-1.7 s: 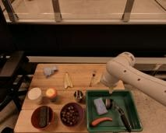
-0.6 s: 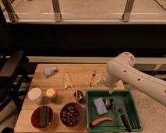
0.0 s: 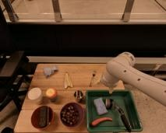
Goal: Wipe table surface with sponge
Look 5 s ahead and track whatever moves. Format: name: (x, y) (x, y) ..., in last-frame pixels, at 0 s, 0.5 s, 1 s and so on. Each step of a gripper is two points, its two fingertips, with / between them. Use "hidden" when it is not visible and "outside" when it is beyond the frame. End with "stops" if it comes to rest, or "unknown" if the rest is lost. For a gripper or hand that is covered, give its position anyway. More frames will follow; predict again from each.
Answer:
robot's right gripper: (111, 93)/(96, 85) (111, 92)/(96, 85) (113, 90)/(97, 85) (114, 90)/(97, 85) (111, 97)/(95, 91) (109, 103)/(94, 97) (108, 105)/(94, 98) (108, 106)/(93, 100) (109, 109)/(94, 102) (110, 112)/(96, 105) (108, 112)/(99, 107)

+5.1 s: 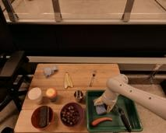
blue sponge: (100, 106) (100, 106) (100, 105) (103, 98) (105, 85) (106, 78) (105, 75) (105, 73) (104, 74) (104, 76) (103, 76)
robot's right gripper: (107, 112)/(100, 108) (104, 110)/(103, 109) (105, 109)/(104, 109) (105, 102)/(104, 102) (109, 87)/(108, 86) (108, 78)/(107, 78) (108, 78)/(107, 77) (107, 76)/(106, 75) (106, 76)/(105, 76) (105, 78)/(105, 78) (106, 78)/(105, 78)

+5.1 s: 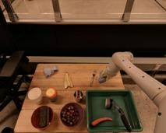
blue sponge: (103, 77) (100, 80) (101, 81) (107, 81) (106, 78) (104, 79) (101, 80) (102, 82) (104, 78) (102, 75) (100, 78)
robot's right gripper: (105, 79)/(104, 78) (103, 81)/(102, 81) (104, 83)/(103, 83) (109, 83)/(109, 82) (109, 81)/(109, 80) (107, 81)/(106, 81) (102, 83)/(101, 82) (105, 84)/(104, 83) (108, 82)/(107, 81) (105, 75)/(104, 75) (102, 79)/(102, 79)

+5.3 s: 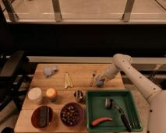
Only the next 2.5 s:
blue sponge: (100, 81) (105, 79) (106, 77) (103, 78) (105, 81) (110, 76)
robot's right gripper: (103, 82)/(102, 82) (109, 83)/(109, 82) (109, 78)/(109, 78) (105, 78)/(104, 78) (107, 82)/(106, 82) (113, 79)/(112, 78)

